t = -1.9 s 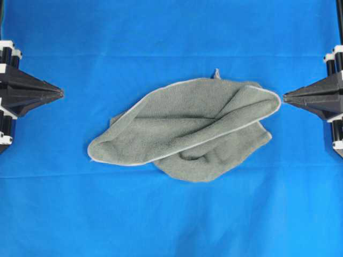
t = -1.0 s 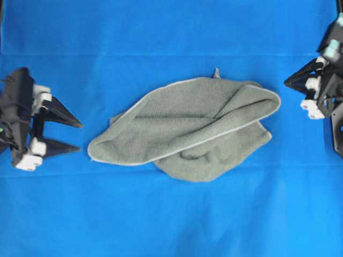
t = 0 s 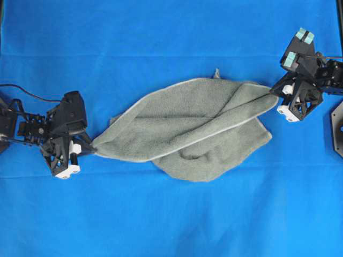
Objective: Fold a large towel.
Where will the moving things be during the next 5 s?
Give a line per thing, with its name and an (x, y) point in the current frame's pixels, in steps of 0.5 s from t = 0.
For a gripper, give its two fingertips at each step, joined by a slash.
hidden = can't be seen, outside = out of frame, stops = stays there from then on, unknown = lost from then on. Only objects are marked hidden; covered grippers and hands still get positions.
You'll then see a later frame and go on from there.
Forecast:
grey-green towel: (186, 127) (193, 121) (181, 58) (179, 30) (177, 3) (173, 66) (170, 131) (173, 105) (174, 83) (176, 100) (176, 113)
robot's left gripper: (96, 146)/(97, 153) (92, 110)/(92, 114) (39, 12)/(40, 17) outside outside outside outside (47, 19)/(50, 22) outside (69, 48)/(72, 50) (74, 123)/(76, 125)
robot's right gripper: (270, 94)/(274, 87) (279, 77)/(283, 68) (334, 14)/(338, 2) outside outside outside outside (309, 14)/(315, 6) outside (293, 36)/(300, 31) (287, 109)/(292, 104)

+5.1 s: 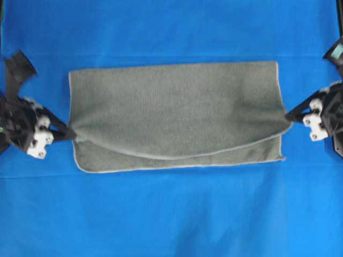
grey-green towel: (176, 116) (176, 116) (176, 116) (176, 116) (176, 116) (176, 115) (177, 114) (178, 91) (188, 65) (192, 66) (203, 86)
robot's left gripper: (75, 133)/(76, 135) (78, 149)/(79, 151) (80, 145)/(89, 159) (64, 114)/(76, 137) (71, 62)/(83, 89) (87, 61)/(97, 86) (91, 72)/(93, 76) (85, 58)/(87, 62) (76, 53)/(78, 59) (123, 135)/(122, 141) (199, 186)/(199, 193)
robot's right gripper: (285, 119)/(289, 114) (281, 145)/(286, 139) (273, 158)/(288, 138) (275, 123)/(291, 97) (266, 79)/(283, 51) (255, 77)/(270, 51) (263, 74)/(267, 65) (274, 51)/(281, 41) (291, 39)/(297, 28) outside outside

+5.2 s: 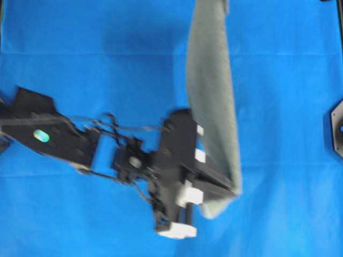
grey-green towel: (213, 95) (258, 98) (237, 105) (203, 112) (192, 115) (191, 115) (191, 115) (191, 115) (191, 114) (189, 102) (189, 106)
robot's left gripper: (230, 194)/(230, 201) (285, 210)/(285, 217) (195, 202)/(196, 208) (170, 199)/(171, 204) (143, 174)/(149, 206) (128, 86)/(131, 121) (116, 16)/(130, 45) (141, 8)/(158, 31) (152, 17)/(161, 28) (153, 12)/(156, 16) outside/(148, 1)
robot's right gripper: outside outside outside (174, 3)/outside (179, 15)/outside (223, 33)/outside (247, 24)/outside (222, 23)/(241, 1) (221, 28)/(236, 11) (226, 13)/(232, 6) outside

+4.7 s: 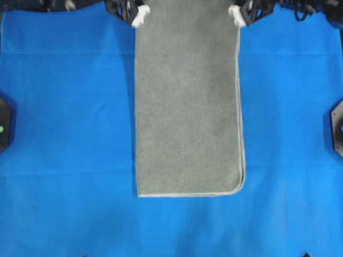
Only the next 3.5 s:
grey-green towel: (188, 93) (189, 115) (189, 130) (190, 138) stops
robot's left gripper: outside (143, 32)/(145, 37) (140, 129)/(140, 135) (141, 162)/(140, 168) (143, 171)/(137, 203) (126, 181)/(117, 212) (76, 119)/(65, 155) (35, 84)/(32, 116)
robot's right gripper: outside (240, 27)/(247, 17) (245, 119)/(247, 108) (238, 155)/(239, 145) (238, 184)/(239, 153) (244, 198)/(240, 162) (301, 139)/(297, 95) (312, 95)/(319, 58)

